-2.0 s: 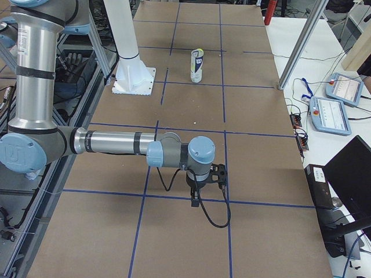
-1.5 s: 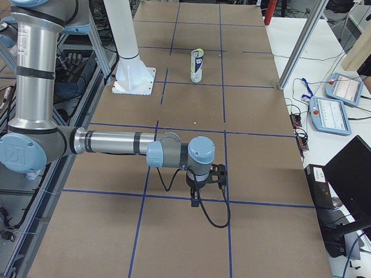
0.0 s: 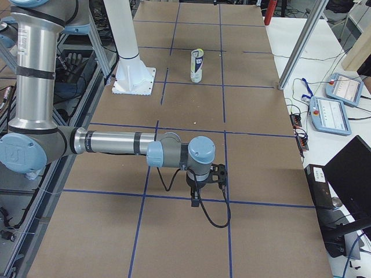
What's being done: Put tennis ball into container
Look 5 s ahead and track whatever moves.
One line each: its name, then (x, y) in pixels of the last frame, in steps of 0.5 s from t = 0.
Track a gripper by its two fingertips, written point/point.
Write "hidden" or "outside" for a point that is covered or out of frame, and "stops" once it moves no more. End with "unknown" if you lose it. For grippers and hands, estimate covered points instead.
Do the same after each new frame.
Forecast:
yellow tennis ball: (199, 53) (199, 53) (199, 53) (199, 53) (199, 53) (199, 53) (199, 53) (199, 47) (199, 38) (199, 34) (199, 40)
right gripper: (215, 5)/(214, 3) (212, 25)/(211, 22) (208, 38)/(207, 34) (204, 46)/(203, 42) (201, 52)/(200, 48) (200, 53)/(199, 49) (200, 55)/(198, 51) (199, 50)/(198, 45) (199, 42)/(198, 37) (200, 38)/(198, 33) (201, 44)/(198, 39)

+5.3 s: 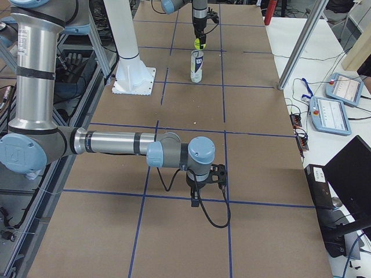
yellow tennis ball: (199, 44) (198, 51) (197, 56) stops
right gripper: (202, 49)/(198, 43) (202, 50)/(197, 44) (201, 51)/(197, 44) (203, 46)/(199, 40) (212, 34)/(210, 29) (218, 19)/(217, 16) (218, 8)/(217, 5) outside outside outside outside

